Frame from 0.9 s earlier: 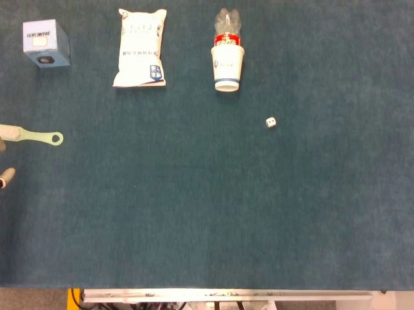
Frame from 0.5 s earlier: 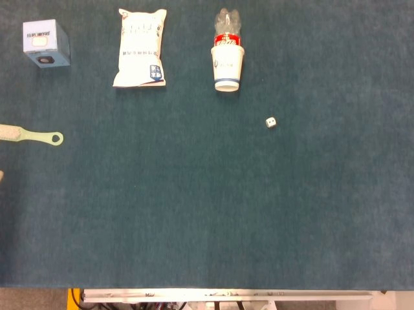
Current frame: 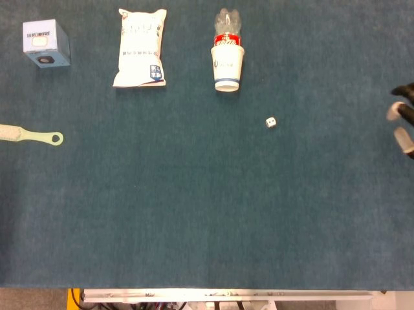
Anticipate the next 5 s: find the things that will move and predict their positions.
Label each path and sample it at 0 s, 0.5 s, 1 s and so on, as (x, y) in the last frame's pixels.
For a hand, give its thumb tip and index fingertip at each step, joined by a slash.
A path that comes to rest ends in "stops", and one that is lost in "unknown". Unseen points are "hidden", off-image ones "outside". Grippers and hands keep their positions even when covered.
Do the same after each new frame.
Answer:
right robot hand: (398, 130)/(390, 118) (361, 112)/(347, 100) (327, 99)/(310, 91) (312, 94)/(300, 91) (306, 87)/(295, 87) (291, 94)/(281, 97) (286, 96)/(277, 100) (283, 100)/(274, 106) (281, 106)/(272, 112) (279, 108)/(271, 114) (278, 109)/(270, 116)

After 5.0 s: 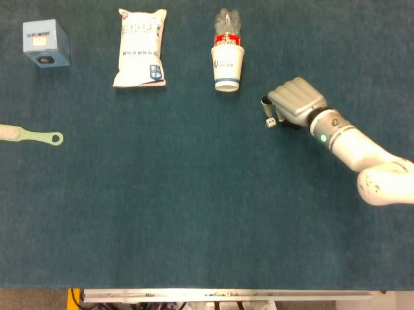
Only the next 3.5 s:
small white die: (271, 122) (272, 124) (274, 126) (273, 130) stops
right robot hand: (278, 109)/(270, 116) (278, 110)/(271, 119) (280, 112)/(276, 123) (277, 115)/(276, 128) (279, 113)/(278, 126) (293, 106)/(286, 113) (344, 124)/(322, 117) (379, 139)/(347, 122)

